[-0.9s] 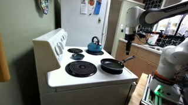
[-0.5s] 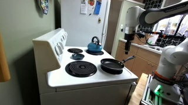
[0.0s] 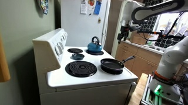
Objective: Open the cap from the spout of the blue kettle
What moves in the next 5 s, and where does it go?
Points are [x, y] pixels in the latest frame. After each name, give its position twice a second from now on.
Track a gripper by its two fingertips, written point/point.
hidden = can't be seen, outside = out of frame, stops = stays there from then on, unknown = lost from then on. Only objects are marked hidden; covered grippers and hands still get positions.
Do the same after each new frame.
gripper: [124, 41]/[119, 43] [119, 40]/[113, 41] [119, 39]/[113, 41] [113, 39]/[107, 40] [106, 41]/[100, 43] [101, 43]/[95, 44] [102, 44]/[96, 46] [102, 44]/[98, 45] stops

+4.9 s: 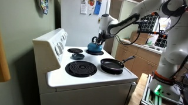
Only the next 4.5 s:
gripper: [101, 44]/[99, 45] [101, 44]/[99, 44] [102, 42]/[99, 43] [102, 41]/[100, 42] [102, 41]/[99, 42] [102, 41]/[99, 42] [101, 42]/[99, 43] [100, 43]/[98, 44] [100, 44]/[97, 45] [100, 40]/[94, 42]

